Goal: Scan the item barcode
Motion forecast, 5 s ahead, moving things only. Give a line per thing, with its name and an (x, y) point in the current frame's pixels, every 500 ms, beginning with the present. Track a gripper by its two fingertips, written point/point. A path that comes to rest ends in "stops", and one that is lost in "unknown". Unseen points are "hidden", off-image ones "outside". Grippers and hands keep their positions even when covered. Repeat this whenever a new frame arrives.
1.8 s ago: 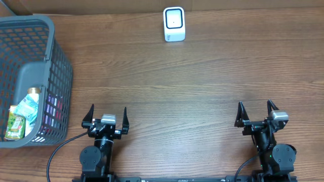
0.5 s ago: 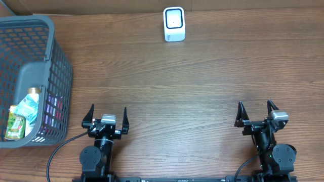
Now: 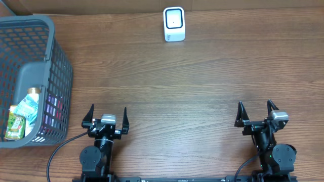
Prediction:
robot's left gripper: (95, 105)/(123, 109) (95, 105)/(123, 109) (95, 105)/(123, 109) (95, 105)/(123, 109) (95, 105)/(123, 109) (99, 104)/(126, 109) (104, 105)/(131, 111) (107, 97)/(134, 105) (104, 79)/(132, 85) (100, 55)/(126, 57) (1, 77)/(22, 51)
robot's right gripper: (240, 103)/(267, 101) (240, 103)/(267, 101) (240, 103)/(267, 101) (240, 103)/(267, 101) (240, 103)/(267, 101) (240, 103)/(267, 101) (233, 106)/(258, 99) (229, 109)/(254, 99) (233, 99)/(259, 91) (221, 82)/(242, 74) (216, 79)/(236, 73)

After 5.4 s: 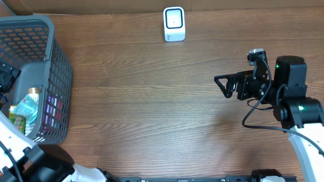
teal packet: (27, 108) (27, 108) (27, 108) (27, 107) (81, 68) (120, 51) (135, 65) (150, 79) (159, 88) stops
robot's left gripper: (3, 102)/(16, 75) (9, 111)/(24, 87) (30, 120)/(40, 106) (29, 108)/(30, 108) (39, 47)/(39, 47) (143, 65)/(143, 65) (149, 87)/(165, 89) (125, 54)/(154, 54) (17, 83)/(41, 59) (21, 109)/(31, 83) (45, 115)/(55, 92)
robot's right gripper: (215, 79)/(235, 75) (213, 79)/(232, 77) (213, 79)/(233, 77) (213, 79)/(233, 77) (213, 79)/(233, 78) (213, 80)/(233, 79) (214, 81)/(234, 79) (214, 81)/(234, 80) (214, 82)/(234, 81) (214, 83)/(234, 83) (214, 86)/(234, 85)

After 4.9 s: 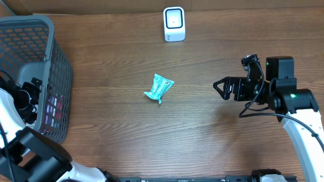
purple pack: (52, 111) (51, 112) (27, 92) (54, 55) (122, 52) (183, 81) (189, 89) stops
robot's left gripper: (41, 113)/(51, 90) (56, 108)/(56, 107) (29, 83)/(29, 82) (39, 43)/(40, 43) (140, 49)/(141, 49) (187, 79)/(189, 79) (159, 53)/(183, 52) (57, 32)/(82, 16) (20, 96)/(35, 74) (29, 99)/(43, 80) (20, 95)/(40, 84)

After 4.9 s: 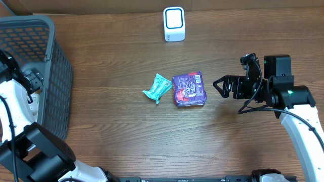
white tube with gold cap: (32, 112) hidden hidden hidden (24, 79) (51, 66) (104, 79) (137, 86) stops
robot's left gripper: (20, 94)/(39, 81) (26, 101)/(46, 94) (28, 113)/(44, 107) (33, 108)/(33, 108) (10, 60)/(10, 60) (49, 41)/(49, 41) (121, 76)/(121, 76) (123, 80)/(140, 76) (53, 50)/(84, 36) outside/(16, 85) (9, 119)/(33, 104)

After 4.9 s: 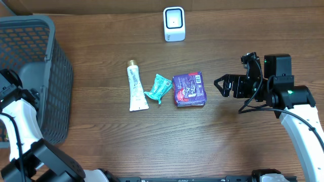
teal packet: (159, 88) (159, 88) (159, 88) (159, 88) (159, 88) (159, 88) (159, 88) (159, 88) (163, 89) (175, 90) (175, 90)
purple pack: (189, 89) (189, 89) (189, 89) (189, 89) (189, 89) (189, 89) (189, 89) (189, 89) (189, 89) (200, 92) (200, 92)
white tube with gold cap: (137, 86) (137, 86) (137, 86) (137, 86) (137, 86) (137, 86) (137, 86) (137, 86) (149, 88) (160, 89) (160, 89)
green pouch: (16, 122) hidden hidden hidden (24, 50) (92, 54) (130, 72) (120, 86) (135, 85) (145, 90) (141, 90)
robot's left gripper: (10, 119)/(33, 103) (8, 130)/(33, 118) (19, 125)/(19, 124) (27, 109)/(27, 109) (2, 46)/(2, 46) (88, 56)/(88, 56) (136, 80)/(137, 80) (116, 85)/(117, 85) (136, 85)/(136, 85) (134, 96)/(148, 94) (114, 76)/(138, 70)

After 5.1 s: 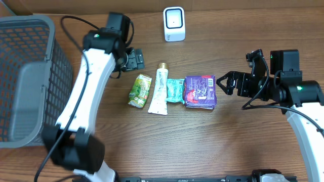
robot's left gripper: (112, 70)/(138, 65) (110, 63)/(138, 59) (109, 59)/(138, 60) (90, 58)/(119, 58) stops
robot's right gripper: (217, 82)/(237, 84) (232, 84)/(253, 90) (225, 89)/(242, 99) (213, 94)/(227, 103) (207, 102)/(221, 110) (214, 90)/(231, 98) (219, 79)/(236, 87) (217, 85)/(236, 95) (210, 81)/(229, 81) (208, 89)/(224, 93) (193, 81)/(208, 85)

